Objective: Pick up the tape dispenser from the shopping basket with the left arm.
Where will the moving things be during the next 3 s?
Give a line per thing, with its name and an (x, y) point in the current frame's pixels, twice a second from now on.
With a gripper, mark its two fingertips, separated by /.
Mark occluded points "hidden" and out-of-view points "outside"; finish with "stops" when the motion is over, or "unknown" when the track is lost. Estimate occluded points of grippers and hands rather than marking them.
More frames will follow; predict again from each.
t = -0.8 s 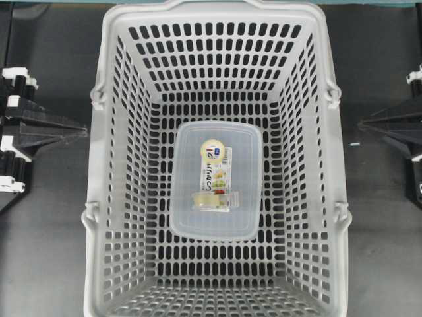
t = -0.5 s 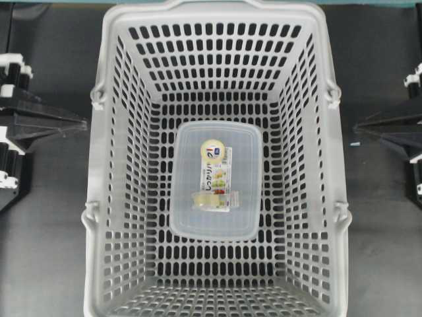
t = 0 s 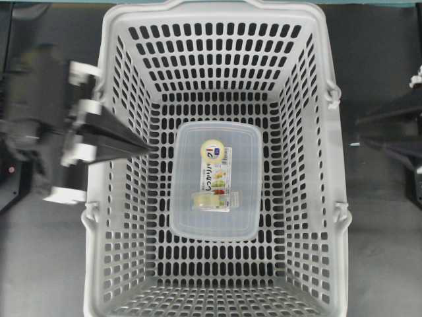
clear tape dispenser with yellowish tape: (215, 200) (215, 200) (215, 200) (217, 200) (224, 178) (223, 164) (220, 163)
left gripper: (150, 146)/(150, 151) (186, 151)/(188, 188) (201, 167)/(204, 215) (207, 185)/(208, 212) (216, 167)/(218, 190) (215, 152)/(217, 178) (211, 151)/(212, 177)
right gripper: (356, 121)/(359, 139) (357, 111)/(361, 147) (360, 108)/(363, 148) stops

